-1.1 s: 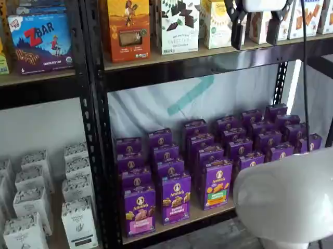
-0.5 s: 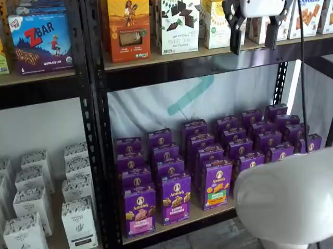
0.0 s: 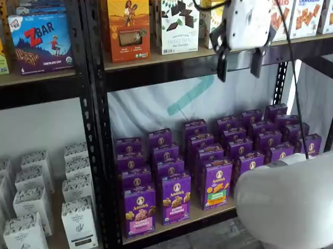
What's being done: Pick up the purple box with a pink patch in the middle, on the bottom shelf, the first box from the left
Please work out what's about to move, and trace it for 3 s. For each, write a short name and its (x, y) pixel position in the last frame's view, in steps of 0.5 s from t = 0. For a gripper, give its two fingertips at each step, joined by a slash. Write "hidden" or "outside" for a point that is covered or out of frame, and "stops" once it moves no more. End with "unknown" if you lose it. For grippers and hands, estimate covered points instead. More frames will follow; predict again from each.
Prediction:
robot gripper: (223, 81)/(257, 77) (208, 116)/(239, 110) (198, 147)/(228, 142) (195, 165)/(224, 160) (192, 182)/(219, 177) (185, 194)/(211, 189) (179, 203)/(205, 199)

